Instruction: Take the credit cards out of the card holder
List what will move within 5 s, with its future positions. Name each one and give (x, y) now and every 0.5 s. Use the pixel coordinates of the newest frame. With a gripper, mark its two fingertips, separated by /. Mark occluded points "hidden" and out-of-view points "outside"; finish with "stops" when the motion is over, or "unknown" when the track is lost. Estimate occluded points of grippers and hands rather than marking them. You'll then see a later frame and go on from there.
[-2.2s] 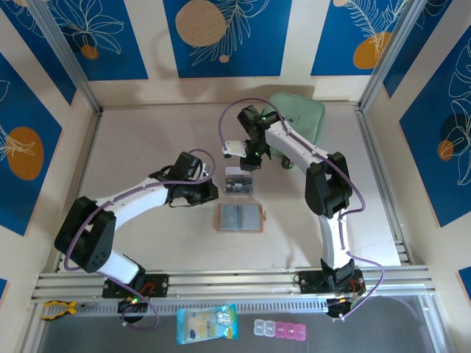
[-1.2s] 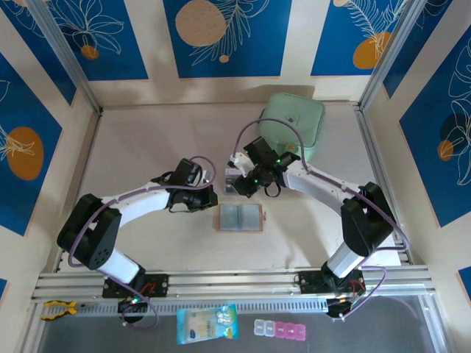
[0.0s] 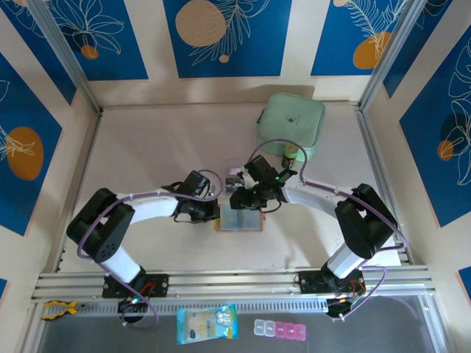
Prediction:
robot's left gripper: (220, 214)/(221, 214) (219, 215)/(219, 215) (218, 215)/(219, 215) (218, 215)/(219, 215) (217, 212)/(218, 212) (222, 211)/(227, 210) (226, 214)/(230, 212) (231, 213)/(234, 212) (237, 208)/(240, 207) (246, 209)/(247, 209) (248, 207)/(253, 205)
robot's right gripper: (238, 200)/(245, 200) (231, 208)/(239, 208) (231, 212)/(239, 213) (235, 212)/(243, 213) (237, 213)/(244, 214) (238, 213)/(244, 215) (238, 212)/(244, 214) (238, 210)/(244, 213) (246, 200)/(252, 203) (254, 202)/(259, 205) (257, 200)/(263, 203)

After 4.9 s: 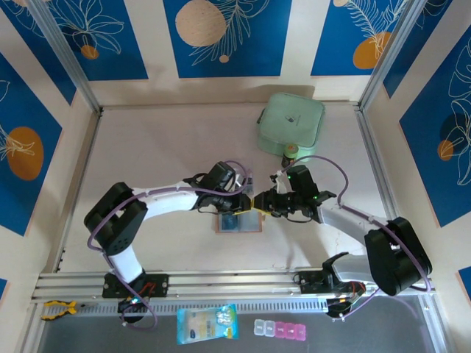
robot's left gripper: (248, 207)/(253, 205) (247, 206)/(252, 205) (231, 208)/(233, 207) (224, 213)/(224, 213) stops
robot's right gripper: (256, 200)/(262, 203) (257, 201)/(263, 204) (245, 205)/(251, 207) (236, 208)/(242, 209) (237, 211)/(243, 212) stops

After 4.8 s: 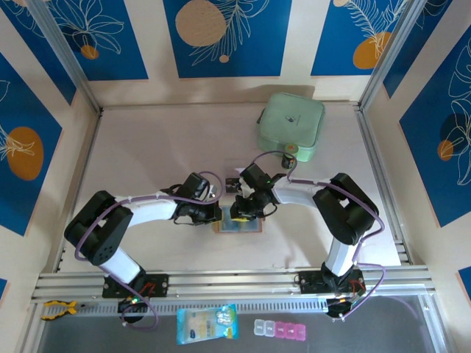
blue credit card: (231, 218) (233, 218) (234, 218) (234, 218) (234, 218) (234, 218) (234, 218) (236, 218) (240, 217) (244, 215) (249, 212)
robot's right gripper: (238, 213)/(242, 213) (241, 213)/(246, 213) (241, 211)/(246, 211) (245, 210)/(250, 211) (243, 211)/(249, 212) (242, 212)/(247, 213) (241, 212)/(245, 213) (242, 210)/(245, 211) (244, 210)/(246, 210) (254, 208)/(255, 208) (259, 206)/(259, 206)

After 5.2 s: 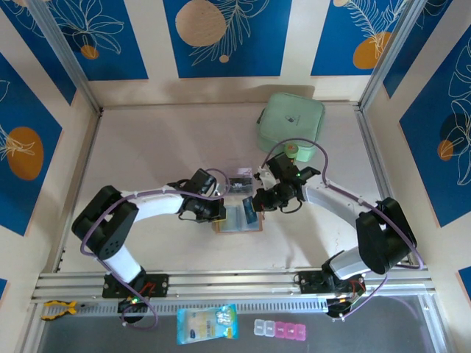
blue credit card: (250, 210) (253, 202) (249, 178) (244, 158) (242, 160) (238, 163) stops
robot's left gripper: (226, 215)/(227, 215) (224, 209)/(224, 209) (215, 209)/(215, 209) (212, 210)/(212, 210) (209, 209)/(209, 209) (209, 209)/(209, 209) (210, 211)/(210, 211) (210, 211)/(211, 211) (211, 211)/(211, 211) (214, 211)/(214, 211) (218, 211)/(218, 211)
robot's right gripper: (261, 203)/(261, 203) (264, 194)/(265, 194) (262, 167)/(262, 167) (255, 149)/(255, 149) (254, 154)/(255, 152) (253, 150)/(254, 147) (248, 145)/(250, 141) (245, 153)/(248, 149) (248, 157)/(249, 153) (248, 152)/(251, 148) (250, 189)/(253, 188)

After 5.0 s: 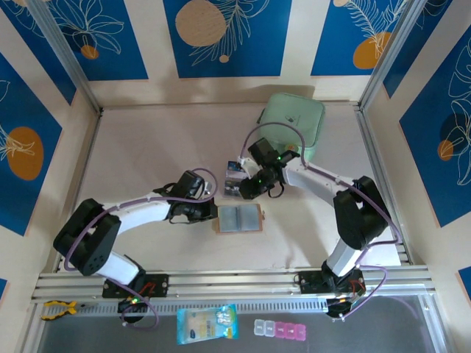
robot's left gripper: (218, 211)/(218, 211) (219, 212)/(219, 212) (219, 214)/(219, 214) (219, 216)/(219, 216) (218, 217)/(218, 217) (218, 217)/(218, 217) (218, 217)/(218, 217) (217, 216)/(218, 216) (225, 211)/(229, 211) (230, 214)/(235, 212) (235, 213)/(238, 212)
robot's right gripper: (250, 188)/(253, 187) (251, 194)/(254, 193) (253, 190)/(255, 189) (241, 202)/(243, 202) (232, 213)/(236, 213) (228, 212)/(234, 212) (234, 212)/(241, 212) (238, 213)/(243, 214) (241, 215)/(245, 216) stops

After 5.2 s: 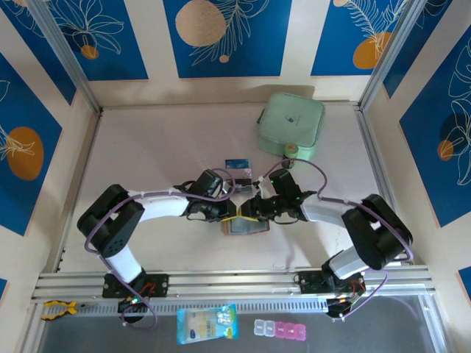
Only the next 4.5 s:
tan card holder with clear sleeves: (247, 220) (260, 220) (270, 221) (270, 221) (264, 221) (245, 220) (229, 219) stops
robot's left gripper: (235, 213)/(238, 212) (243, 208)/(246, 207) (249, 218)/(250, 218) (252, 216)/(253, 215) (251, 217)/(251, 217) (221, 216)/(222, 216) (208, 216)/(209, 216) (207, 216)/(207, 216) (207, 216)/(207, 215) (210, 207)/(212, 206)
robot's right gripper: (243, 208)/(247, 210) (257, 203)/(263, 205) (256, 208)/(261, 210) (260, 206)/(266, 209) (266, 207)/(272, 209) (252, 207)/(259, 208) (229, 209)/(235, 209) (226, 212)/(230, 212) (230, 213)/(234, 213) (230, 214)/(234, 214)

